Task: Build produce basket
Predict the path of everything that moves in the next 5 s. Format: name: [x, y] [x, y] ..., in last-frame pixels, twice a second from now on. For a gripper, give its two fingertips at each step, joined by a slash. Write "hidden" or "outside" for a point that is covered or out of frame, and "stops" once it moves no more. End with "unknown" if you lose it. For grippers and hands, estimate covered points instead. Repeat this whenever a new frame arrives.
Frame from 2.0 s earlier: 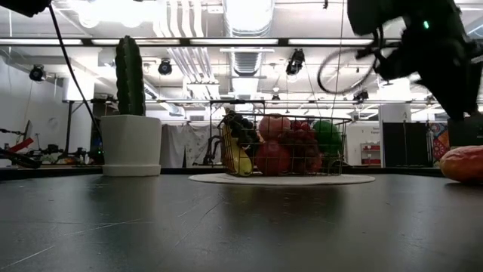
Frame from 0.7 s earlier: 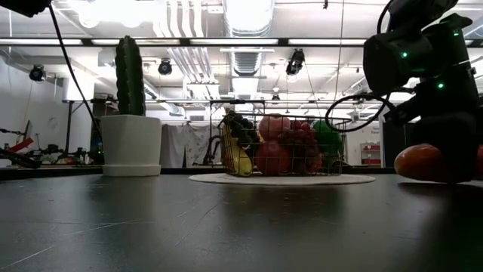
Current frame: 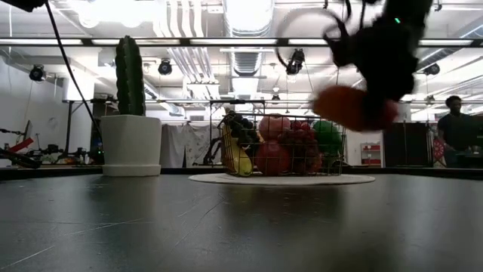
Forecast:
orange-red mango: [355, 108] [314, 36] [315, 17] [321, 20] [322, 21] [321, 21] [307, 28] [282, 65] [256, 102] [248, 114] [257, 119]
left gripper: outside outside outside outside [323, 0]/[305, 5] [326, 0]/[310, 11] [310, 10]/[299, 17] [286, 48]/[274, 54] [262, 86]/[249, 91] [255, 98]/[240, 102] [262, 85]/[244, 87]
right gripper: [371, 125]/[365, 116] [307, 47]/[310, 52] [303, 26]/[305, 37] [310, 31]/[310, 40] [311, 32]/[311, 42] [315, 29]/[313, 47] [322, 23]/[315, 60] [331, 31]/[320, 64] [340, 39]/[325, 69] [342, 38]/[326, 69] [341, 34]/[327, 70]

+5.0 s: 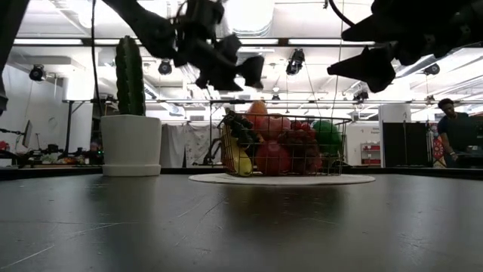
reddish sweet potato: hidden hidden hidden hidden hidden hidden [457, 73] [354, 60] [256, 65] [265, 107] [260, 125]
left gripper: [261, 88]/[243, 90] [272, 32]/[254, 42] [268, 15]/[253, 32] [265, 6]/[252, 26] [265, 6]/[253, 26] outside outside outside outside outside outside
right gripper: [340, 36]/[327, 71] [349, 7]/[331, 54] [398, 25]/[387, 48] [427, 36]/[421, 45] outside outside [465, 92]/[455, 80] [357, 64]/[354, 60] [255, 54]/[258, 59] [269, 91]/[266, 95] [257, 80]/[273, 91]

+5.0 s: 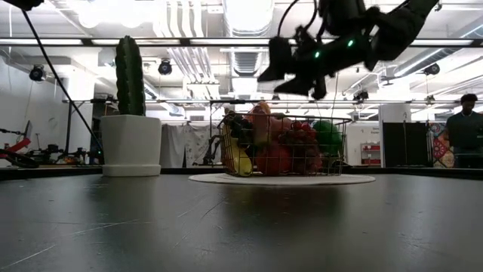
right gripper: [257, 80]/[273, 91] [302, 32]/[309, 23] [328, 53]/[328, 56] [350, 33]/[349, 36] [355, 27]/[352, 30] [360, 24]/[357, 29] [365, 40]/[363, 44] [371, 56]/[369, 59] [375, 69]/[374, 72] stops

